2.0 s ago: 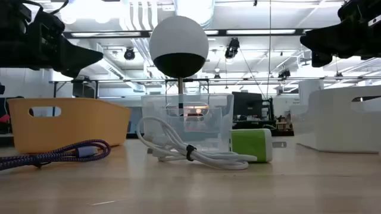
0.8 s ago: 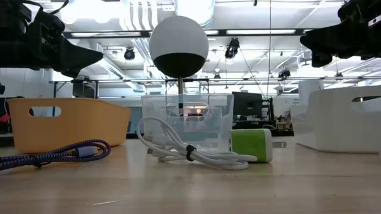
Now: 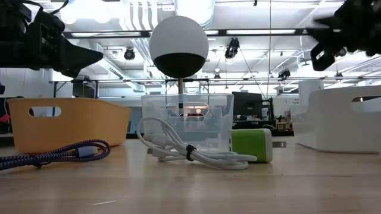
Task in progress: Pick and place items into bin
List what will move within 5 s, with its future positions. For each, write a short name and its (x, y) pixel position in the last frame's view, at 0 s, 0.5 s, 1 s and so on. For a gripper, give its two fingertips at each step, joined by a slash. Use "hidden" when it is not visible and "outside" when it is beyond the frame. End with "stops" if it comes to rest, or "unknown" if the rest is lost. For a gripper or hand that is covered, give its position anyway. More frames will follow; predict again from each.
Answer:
purple braided cable: (51, 155) (51, 155) (51, 155) (51, 155) (51, 155) (51, 155) (51, 155) (51, 155) (56, 156) (60, 10) (74, 61)
robot's left gripper: (101, 61)/(100, 60) (101, 62)/(101, 61) (99, 31)/(98, 29) (97, 20)/(96, 18) (94, 32)/(93, 29) (77, 16)/(79, 7) (9, 87)/(30, 72) outside outside (44, 6)/(44, 6) (67, 99)/(69, 98)
robot's right gripper: (312, 17)/(306, 25) (267, 7)/(264, 16) (280, 44)/(283, 54) outside (290, 19)/(298, 41) (332, 56)/(325, 67) (364, 67)/(350, 76) (363, 67)/(350, 77) (357, 63)/(347, 74) (346, 64)/(340, 74) (337, 65)/(334, 74)

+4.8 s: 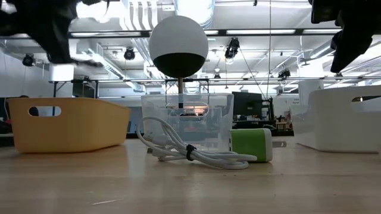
black cable: hidden hidden hidden hidden hidden (54, 2) (76, 53) hidden hidden hidden hidden
robot's left gripper: (65, 65)/(66, 65) (63, 100)/(78, 94) outside outside outside outside (32, 19)/(32, 19) (75, 106)/(79, 104) outside outside outside
robot's right gripper: (337, 64)/(333, 74) (336, 65)/(335, 74) (338, 67)/(334, 75) (337, 67)/(334, 76) (338, 69)/(336, 78) (338, 70)/(336, 78) (332, 70)/(331, 78) (328, 69)/(329, 77) (331, 70)/(330, 78) (328, 73)/(327, 79) (329, 74)/(329, 80)

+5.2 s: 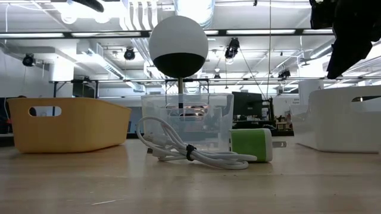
white bundled cable: (192, 147) (192, 147) (192, 147) (192, 147) (192, 147) (192, 147) (154, 121) (117, 94) (80, 67) (84, 89) hidden
robot's left gripper: outside (58, 9)/(58, 9) (97, 92)/(103, 88) outside (189, 64)/(182, 60) (194, 125)/(181, 129) (181, 153)/(176, 156) (148, 19)/(148, 18) (80, 73)/(80, 72) (81, 89)/(92, 84) outside
robot's right gripper: (329, 74)/(329, 80) (328, 73)/(328, 80) (326, 73)/(329, 80) (332, 67)/(331, 77) (346, 66)/(341, 78) (351, 68)/(345, 80) (351, 69)/(345, 80) (348, 71)/(343, 81) (330, 71)/(329, 79) (330, 70)/(330, 79) (334, 69)/(331, 79)

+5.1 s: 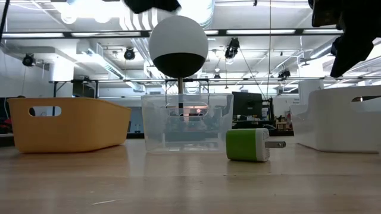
green wall charger: (250, 145) (250, 145) (250, 145) (250, 145) (250, 145) (251, 146) (251, 146) (251, 146) (251, 146) (260, 74) (183, 77)
robot's left gripper: (181, 6)/outside (238, 66)/(235, 64) (256, 105)/(250, 107) (253, 129)/(248, 135) (249, 134)/(245, 138) (255, 119)/(252, 121) (251, 117)/(249, 119) (257, 130)/(254, 135) (252, 149)/(249, 155) (253, 85)/(258, 80) (177, 83)/(189, 82)
robot's right gripper: (338, 67)/(333, 78) (380, 44)/(363, 63) outside/(379, 80) outside outside outside outside/(380, 89) outside/(378, 89) outside/(378, 90) outside/(379, 91) outside/(380, 93)

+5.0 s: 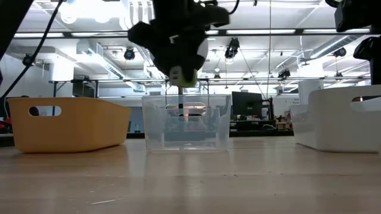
green wall charger: (183, 77) (185, 118) (170, 136) stops
gray wall charger: hidden hidden hidden hidden hidden hidden hidden hidden (368, 17) (315, 43) (226, 87)
robot's left gripper: (177, 83)/(189, 82) (180, 109)/(195, 106) (180, 91)/(199, 87) (186, 52)/(188, 50) (176, 55)/(174, 56) (171, 65)/(169, 67) (172, 64)/(172, 66) (169, 49)/(172, 46) (166, 38)/(172, 32) (132, 47)/(146, 36) (103, 47)/(117, 35)
robot's right gripper: outside/(380, 93) outside outside outside outside outside outside outside outside (251, 10)/(253, 31) (186, 72)/(195, 85)

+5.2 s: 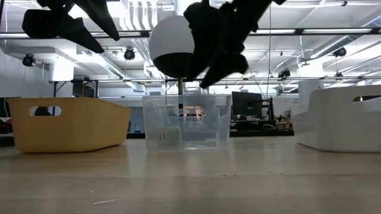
green wall charger: (168, 137) (170, 137) (170, 137) (170, 137) (169, 137) (169, 137) (168, 137) (168, 137) (168, 137) (164, 136) (161, 136)
gray wall charger: (190, 104) (195, 138) (195, 138) (195, 138) (195, 138) (194, 138) (194, 138) (194, 138) (194, 138) (185, 138) (177, 137)
flat white box: hidden hidden hidden hidden hidden hidden hidden (376, 153) (363, 157) (349, 160) (344, 161)
clear plastic bin: (187, 123) (187, 123) (187, 123) (187, 123) (187, 123) (186, 123) (186, 123) (186, 123) (185, 123) (178, 124) (171, 124)
white plastic bin: (344, 119) (344, 119) (344, 119) (344, 119) (344, 119) (344, 119) (342, 119) (341, 119) (340, 119) (338, 119) (336, 119)
robot's left gripper: (104, 50)/(118, 37) (108, 49)/(120, 36) (164, 20)/outside (257, 13)/(258, 11) (317, 58)/(317, 58) (333, 109)/(333, 109) (330, 113)/(330, 113) (328, 113)/(328, 113) (321, 124)/(321, 124) (242, 168)/(242, 168) (299, 124)/(299, 124)
robot's right gripper: (189, 78)/(200, 86) (259, 59)/(245, 68) outside outside outside outside outside outside outside outside outside

